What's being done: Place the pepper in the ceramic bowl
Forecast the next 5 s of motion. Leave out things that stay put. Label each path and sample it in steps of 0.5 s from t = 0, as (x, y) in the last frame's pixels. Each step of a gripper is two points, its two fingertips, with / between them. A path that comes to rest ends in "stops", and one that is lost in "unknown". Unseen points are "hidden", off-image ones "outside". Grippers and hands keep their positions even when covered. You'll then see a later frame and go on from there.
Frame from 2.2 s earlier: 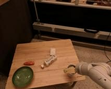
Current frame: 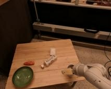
robot's right gripper: (76, 63)/(63, 71) (76, 64)/(63, 72) (76, 65)/(63, 73) (66, 60)/(54, 72) (50, 56)/(42, 72) (36, 52)/(31, 69) (31, 50)/(25, 66) (32, 50)/(26, 65) (33, 50)/(28, 65) (34, 50)/(29, 65) (35, 50)/(30, 65)

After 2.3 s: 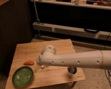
robot's right gripper: (41, 54)/(35, 70) (32, 50)/(26, 66) (32, 50)/(27, 66) (33, 50)/(27, 65) (34, 50)/(29, 64) (35, 50)/(29, 65) (35, 50)/(30, 65) (35, 51)/(30, 66) (35, 52)/(31, 66) (35, 52)/(31, 67) (35, 53)/(31, 67)

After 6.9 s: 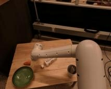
robot's right gripper: (36, 52)/(32, 66) (35, 52)/(33, 65) (34, 55)/(33, 62) (33, 54)/(33, 64) (34, 56)/(33, 63) (34, 54)/(33, 65) (34, 57)/(33, 64) (34, 57)/(33, 65) (34, 60)/(33, 64) (33, 59)/(33, 65) (32, 57)/(32, 67)

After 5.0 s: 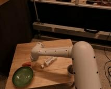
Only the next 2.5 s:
robot's right gripper: (32, 57)/(32, 67) (31, 57)/(32, 67) (31, 57)/(32, 67) (31, 59)/(31, 66) (31, 62)/(32, 63) (32, 62)/(32, 63)

